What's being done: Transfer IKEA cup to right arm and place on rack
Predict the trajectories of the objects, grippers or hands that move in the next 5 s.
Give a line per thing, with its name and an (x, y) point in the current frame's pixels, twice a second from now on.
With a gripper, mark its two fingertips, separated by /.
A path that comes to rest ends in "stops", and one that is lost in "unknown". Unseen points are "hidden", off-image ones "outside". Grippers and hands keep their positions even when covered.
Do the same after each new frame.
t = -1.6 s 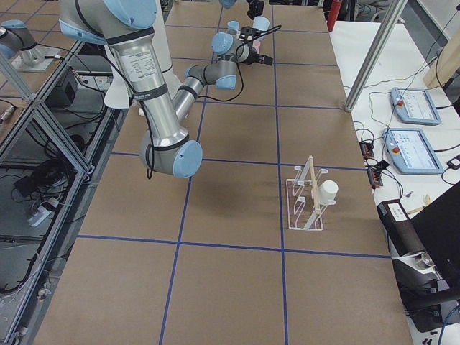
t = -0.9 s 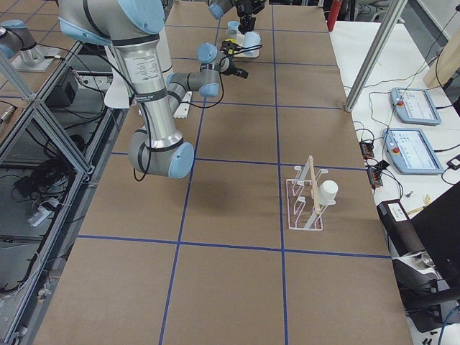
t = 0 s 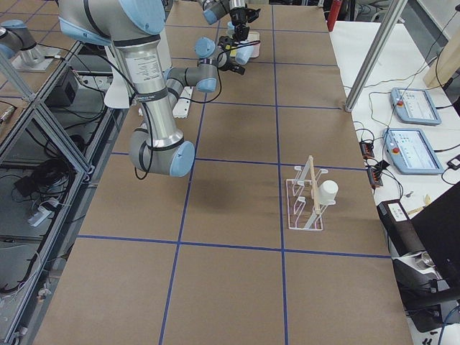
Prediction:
light blue cup: (244, 53) (241, 54) (239, 55) (237, 56) (236, 57) (236, 57) (236, 57) (236, 57) (236, 57) (255, 70) (284, 97)
robot's left gripper: (243, 51)/(244, 51) (240, 52)/(240, 52) (237, 54)/(237, 54) (235, 56)/(235, 56) (235, 56)/(235, 56) (235, 56)/(235, 56) (234, 55)/(235, 55) (233, 54)/(237, 50) (242, 42)/(246, 38) (248, 38)/(248, 36) (249, 38)/(247, 37)
robot's right gripper: (228, 69)/(242, 73) (229, 67)/(244, 72) (230, 66)/(245, 70) (229, 63)/(244, 67) (229, 62)/(244, 65) (231, 62)/(243, 65) (231, 62)/(243, 65) (231, 61)/(243, 64) (230, 63)/(242, 65) (249, 67)/(260, 69) (280, 91)/(293, 91)

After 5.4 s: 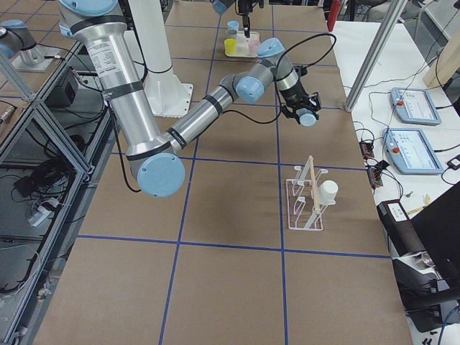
light blue cup: (306, 118) (321, 145) (328, 166) (327, 184) (332, 187) (338, 188) (342, 192) (344, 197) (344, 201) (340, 203) (337, 204)
robot's right gripper: (300, 120)/(315, 116) (321, 152)/(338, 144) (316, 181)/(333, 172) (320, 193)/(336, 182) (327, 197)/(342, 186) (333, 196)/(348, 184) (342, 199)/(357, 187) (344, 203)/(359, 191) (340, 210)/(354, 199) (337, 212)/(351, 201) (334, 213)/(348, 201)

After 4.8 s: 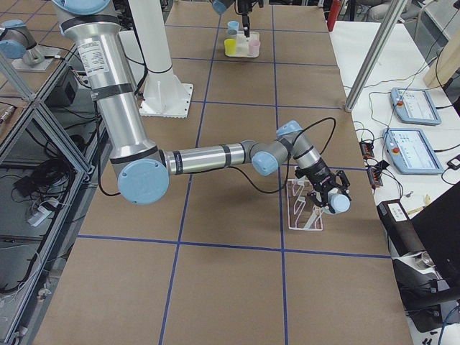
light blue cup: (337, 204) (337, 204) (336, 204) (335, 205) (334, 205) (332, 206) (329, 208) stops
robot's left gripper: (248, 38)/(247, 36) (248, 38)/(247, 36) (248, 38)/(247, 36) (248, 38)/(246, 36) (248, 38)/(246, 36) (248, 38)/(246, 36) (248, 38)/(246, 36) (248, 38)/(246, 36) (247, 37)/(246, 35) (254, 26)/(249, 26) (260, 17)/(253, 21)
robot's right gripper: (335, 213)/(349, 201) (334, 213)/(348, 202) (334, 213)/(347, 202) (333, 213)/(346, 202) (332, 213)/(345, 202) (331, 213)/(344, 201) (327, 212)/(345, 197) (328, 210)/(346, 195) (330, 190)/(348, 173) (313, 171)/(335, 160) (290, 141)/(309, 145)

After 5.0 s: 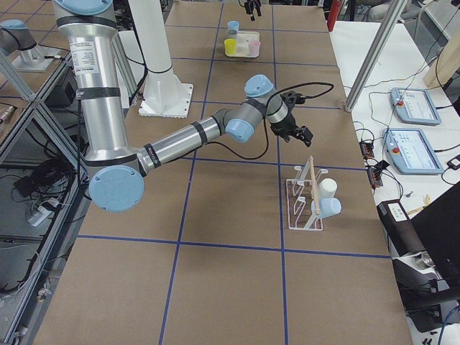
pink cup: (254, 47) (254, 47) (254, 47) (254, 47) (254, 47) (254, 47) (253, 47) (253, 42) (254, 31) (253, 23) (245, 29)
robot's left gripper: (259, 17)/(253, 21) (263, 20)/(257, 25) (264, 28)/(259, 33) (261, 35)/(257, 40) (259, 40)/(256, 43) (258, 42)/(257, 42) (257, 42)/(257, 42) (257, 38)/(257, 38) (261, 25)/(260, 25) (255, 18)/(255, 18) (247, 26)/(247, 26)
robot's right gripper: (291, 144)/(310, 146) (273, 120)/(290, 128) (266, 111)/(283, 118) (265, 110)/(282, 117) (264, 110)/(282, 117) (264, 111)/(281, 118) (263, 111)/(281, 117) (260, 108)/(278, 114) (252, 97)/(269, 102) (242, 79)/(259, 83) (234, 66)/(251, 70)

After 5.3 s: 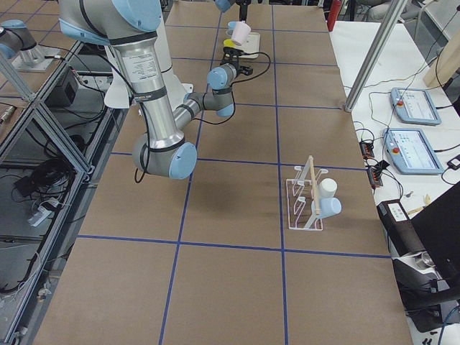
pink cup: (241, 32) (239, 39) (239, 44) (240, 47) (240, 48) (240, 48) (240, 48) (240, 48) (243, 50) (254, 54) (275, 66)
robot's left gripper: (243, 32)/(243, 31) (242, 39)/(242, 39) (241, 44)/(242, 44) (241, 46)/(241, 46) (242, 47)/(242, 47) (242, 48)/(242, 48) (241, 47)/(241, 46) (245, 42)/(245, 36) (250, 35)/(250, 30) stops
robot's right gripper: (233, 64)/(249, 67) (229, 60)/(246, 64) (228, 58)/(244, 62) (227, 57)/(244, 61) (227, 56)/(244, 60) (230, 56)/(242, 59) (229, 55)/(242, 58) (230, 56)/(242, 59) (230, 55)/(242, 57) (240, 58)/(251, 61) (265, 73)/(276, 76)

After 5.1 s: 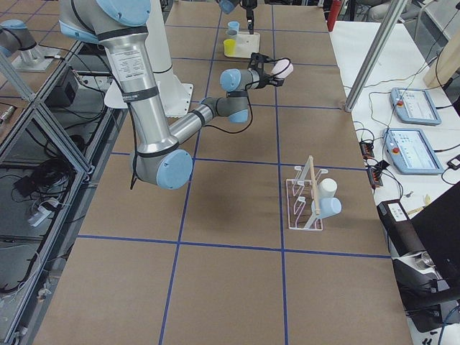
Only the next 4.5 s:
pink cup: (282, 70) (298, 92) (315, 115) (331, 137) (333, 148) (333, 157) (331, 164) (327, 168) (325, 169) (323, 170)
robot's right gripper: (271, 76)/(282, 80) (299, 96)/(310, 98) (313, 123)/(325, 120) (324, 147)/(338, 139) (329, 156)/(343, 145) (331, 164)/(342, 152) (330, 170)/(341, 158) (326, 173)/(337, 161) (322, 176)/(333, 164) (321, 175)/(332, 163)

